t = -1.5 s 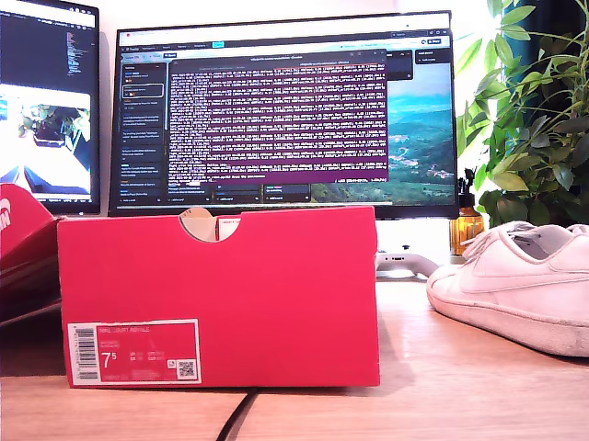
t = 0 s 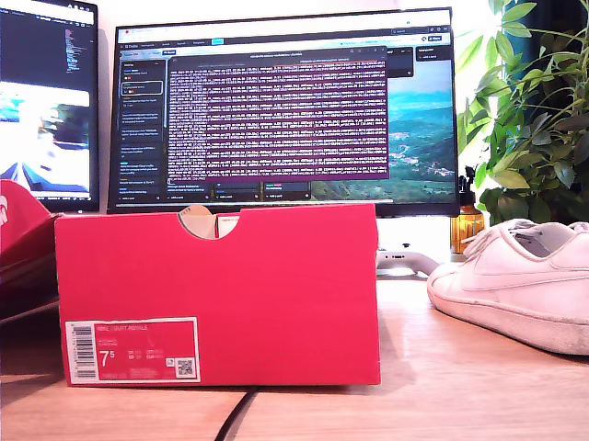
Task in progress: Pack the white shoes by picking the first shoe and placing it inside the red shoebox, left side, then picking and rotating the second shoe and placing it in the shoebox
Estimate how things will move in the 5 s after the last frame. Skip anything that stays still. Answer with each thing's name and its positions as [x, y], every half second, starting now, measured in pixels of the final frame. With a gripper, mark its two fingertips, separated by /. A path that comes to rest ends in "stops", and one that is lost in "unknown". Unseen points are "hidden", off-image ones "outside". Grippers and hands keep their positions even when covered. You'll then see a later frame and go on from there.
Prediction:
white sneaker: [536, 289] [536, 289] [536, 289] [536, 289] [536, 289] [536, 289] [536, 289] [462, 221] [371, 136] [293, 129] [224, 175]
red shoebox: [219, 297] [219, 297] [219, 297] [220, 295] [222, 288] stops
left gripper: outside outside outside outside [63, 294]/[99, 277] [66, 294]/[90, 281] [67, 294]/[82, 286] stops
right gripper: outside outside outside [534, 93]/[550, 97] [514, 175]/[548, 187] [519, 255]/[560, 237] [514, 302]/[535, 279] [435, 222]/[449, 209] [338, 113]/[349, 112] [258, 104]/[268, 109] [189, 163]/[199, 167]

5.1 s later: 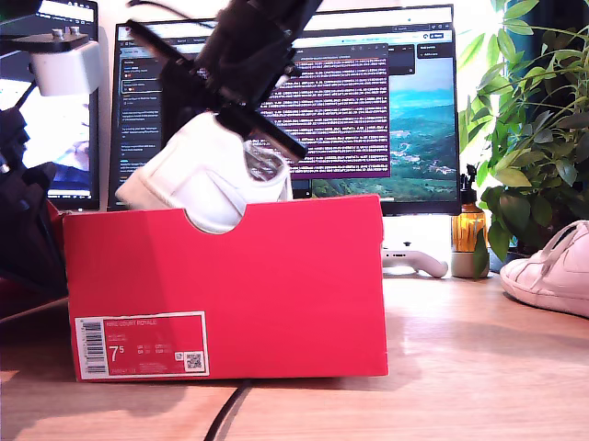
white sneaker: [210, 184] [206, 215] [202, 246] [198, 277] [198, 277] [198, 277] [198, 277] [198, 277] [198, 277] [195, 277] [182, 276]
right gripper: [175, 175]/[185, 179] [173, 168]/[193, 171] [171, 162]/[200, 163] [168, 156]/[208, 154] [278, 141]/[308, 138] [340, 144]/[357, 141] [315, 191]/[320, 191] [318, 239]/[325, 239] [322, 270]/[329, 270] [312, 284]/[319, 284] [281, 279]/[287, 281]

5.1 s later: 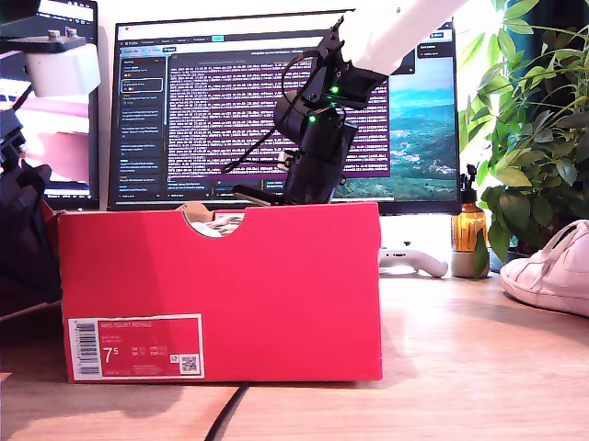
white sneaker: [576, 271] [576, 271] [576, 271] [576, 271] [576, 271] [576, 271] [576, 271] [576, 271] [576, 263] [575, 253] [570, 235]
right gripper: [274, 278]/[281, 280] [303, 249]/[321, 249] [312, 176]/[337, 178] [326, 118]/[355, 119] [417, 145]/[454, 132] [509, 150]/[556, 125] outside outside outside outside outside

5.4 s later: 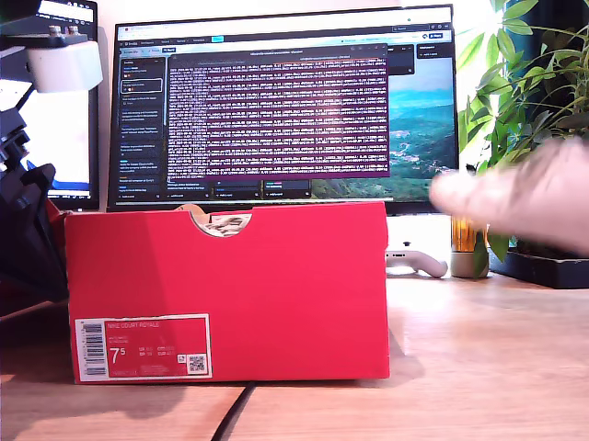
white sneaker: [552, 198] [524, 111] [501, 15] [385, 46] [323, 114] [318, 154] [323, 202] [317, 204] [312, 228] hidden hidden
right gripper: outside outside outside [410, 22]/[418, 26] [345, 90]/[352, 94] [333, 130]/[341, 134] [328, 180]/[335, 183] [318, 184]/[325, 186] [309, 207]/[317, 209] [311, 199]/[318, 195] [315, 129]/[321, 126]

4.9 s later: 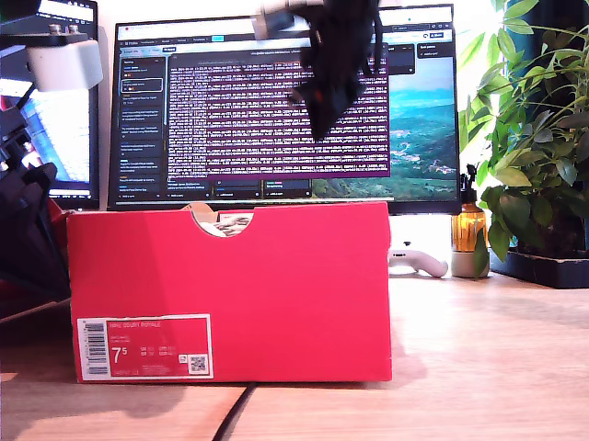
left gripper: [66, 299]/[79, 291] [66, 270]/[88, 259] [53, 172]/[69, 164] [45, 120]/[55, 113] [40, 97]/[45, 93] [52, 62]/[58, 58] outside [6, 108]/[11, 100] outside outside outside
right gripper: [316, 141]/[322, 138] [323, 100]/[329, 98] [362, 105]/[368, 103] [416, 80]/[421, 78] [479, 33]/[484, 33] outside [549, 99]/[555, 101] [563, 107]/[569, 108] outside outside outside

